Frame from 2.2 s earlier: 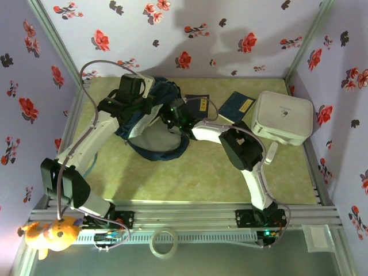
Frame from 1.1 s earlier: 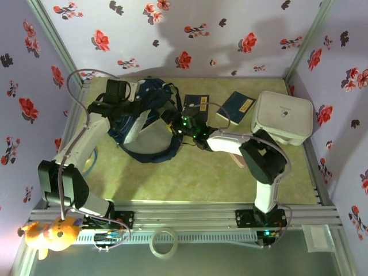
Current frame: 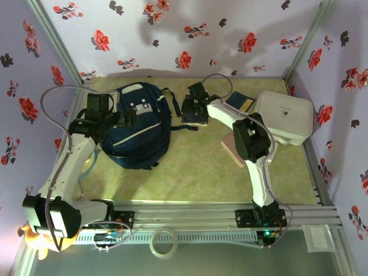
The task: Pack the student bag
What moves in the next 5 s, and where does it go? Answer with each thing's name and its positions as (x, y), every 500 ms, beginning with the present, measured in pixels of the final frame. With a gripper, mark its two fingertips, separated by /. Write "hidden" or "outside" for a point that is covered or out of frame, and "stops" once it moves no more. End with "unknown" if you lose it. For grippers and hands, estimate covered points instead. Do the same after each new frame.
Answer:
dark blue book with yellow label: (195, 110) (198, 125) (200, 140) (202, 150) (204, 153) (204, 153) (203, 153) (203, 153) (204, 152) (205, 149) (204, 148)
left gripper: (136, 112)/(135, 123) (146, 112)/(146, 122) (157, 113)/(157, 122) (176, 118)/(176, 126) (192, 129)/(190, 136) (198, 141)/(189, 149) (199, 142)/(190, 149) (200, 143)/(191, 149) (201, 140)/(193, 146) (203, 138)/(196, 144) (202, 141)/(196, 145)
right gripper: (183, 105)/(189, 114) (187, 120)/(193, 128) (190, 134)/(197, 142) (199, 138)/(205, 145) (208, 139)/(212, 146) (212, 144)/(216, 151) stops

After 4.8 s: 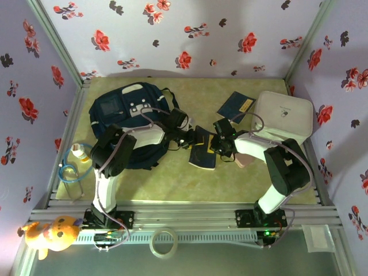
dark blue book with yellow label: (204, 148) (202, 143) (191, 122) (185, 103) (186, 97) (190, 101) (203, 110) (210, 112) (214, 113) (215, 114) (220, 115)
left gripper: (204, 141)/(196, 146) (198, 138)/(194, 141) (188, 118)/(185, 122) (183, 100)/(180, 104) (182, 95)/(179, 99) (180, 99)/(177, 104) (172, 109)/(171, 116) (165, 129)/(161, 136) (161, 137)/(155, 142) (161, 136)/(154, 138) (159, 135)/(152, 136)
right gripper: (210, 145)/(216, 152) (208, 142)/(213, 149) (200, 126)/(205, 136) (195, 110)/(197, 125) (195, 102)/(195, 116) (200, 107)/(202, 113) (211, 115)/(213, 119) (216, 118)/(217, 122) (218, 119)/(219, 123) (219, 120)/(220, 124) (223, 121)/(224, 125)

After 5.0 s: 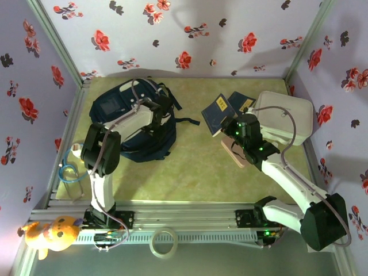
navy backpack: (136, 119) (136, 119) (136, 118) (145, 118) (150, 118) (151, 120) (151, 120) (149, 121) (146, 122) stops
dark blue book with yellow label: (220, 115) (218, 115) (217, 116) (204, 119) (179, 126) (161, 114) hidden hidden hidden hidden hidden
left gripper: (159, 135)/(152, 136) (153, 134)/(149, 135) (155, 132)/(151, 133) (157, 118)/(154, 119) (159, 115)/(156, 117) (158, 116)/(155, 119) (157, 116)/(155, 119) (155, 117)/(152, 120) (154, 123)/(151, 128) (163, 120)/(157, 131) (170, 111)/(167, 124)
right gripper: (223, 121)/(224, 125) (222, 122)/(223, 126) (221, 122)/(222, 126) (213, 126)/(214, 130) (190, 128)/(191, 132) (168, 116)/(168, 120) (158, 116)/(158, 120) (159, 116)/(161, 123) (175, 119)/(177, 128) (201, 117)/(205, 124) (209, 102)/(220, 108)

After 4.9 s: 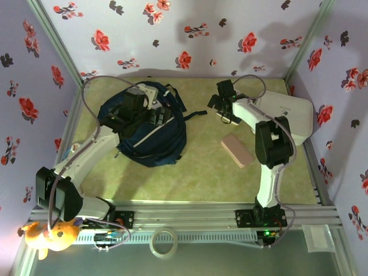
teal-blue book with yellow label: (236, 108) (235, 109) (231, 114) (217, 124) (211, 131) (208, 135) (209, 135) stops
pink pencil case: (237, 151) (237, 151) (237, 151) (237, 155) (236, 158) (241, 160) (249, 161) (255, 163) stops
left gripper: (170, 112)/(166, 124) (174, 109)/(170, 123) (177, 110)/(173, 124) (180, 110)/(177, 123) (183, 108)/(180, 121) (190, 113)/(185, 125) (199, 124)/(193, 133) (207, 133)/(198, 140) stops
right gripper: (209, 103)/(219, 109) (208, 101)/(222, 107) (204, 109)/(219, 115) (193, 124)/(208, 128) (191, 136)/(204, 141) (197, 139)/(208, 144) (209, 135)/(217, 140) (219, 131)/(225, 137) stops

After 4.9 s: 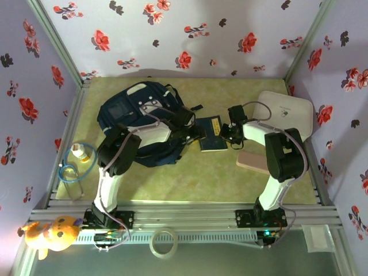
teal-blue book with yellow label: (211, 133) (211, 131) (210, 129) (210, 126) (189, 108) (175, 96) (172, 92) (171, 95) (182, 99) (204, 107) (218, 113)
left gripper: (206, 135)/(198, 141) (207, 135)/(200, 140) (208, 135)/(202, 140) (209, 135)/(204, 139) (188, 117)/(184, 121) (176, 107)/(173, 110) (173, 104)/(170, 108) (172, 106)/(169, 112) (170, 108)/(171, 117) (173, 124)/(170, 133) (174, 137)/(169, 145)
right gripper: (221, 132)/(226, 138) (220, 132)/(225, 138) (220, 132)/(225, 138) (219, 132)/(224, 139) (207, 124)/(216, 136) (192, 114)/(198, 128) (181, 106)/(182, 118) (179, 105)/(179, 114) (188, 109)/(190, 114) (208, 117)/(209, 121) (219, 123)/(220, 127)

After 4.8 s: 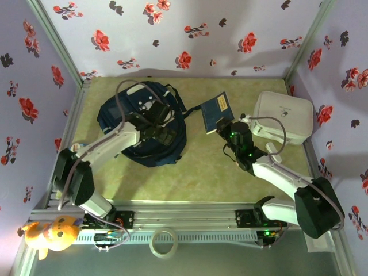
navy backpack: (145, 123) (145, 123) (145, 123) (145, 122) (151, 121) (155, 122) (159, 123) (161, 124) (162, 125) (161, 124) (164, 119)
teal-blue book with yellow label: (217, 113) (219, 115) (221, 116) (221, 116) (208, 122) (183, 129) (168, 119) (162, 117) (158, 115) hidden hidden
left gripper: (175, 135)/(168, 145) (174, 139)/(169, 144) (173, 141)/(169, 142) (171, 134)/(167, 136) (165, 117)/(163, 119) (167, 114)/(164, 117) (167, 113)/(164, 116) (167, 112)/(164, 114) (168, 112)/(166, 114) (173, 113)/(170, 117) (198, 97)/(195, 110)
right gripper: (219, 122)/(220, 126) (220, 125)/(222, 129) (222, 126)/(223, 131) (222, 126)/(223, 131) (212, 131)/(214, 135) (191, 135)/(193, 139) (176, 124)/(177, 128) (170, 122)/(171, 126) (164, 118)/(166, 124) (183, 120)/(186, 129) (203, 123)/(206, 133)

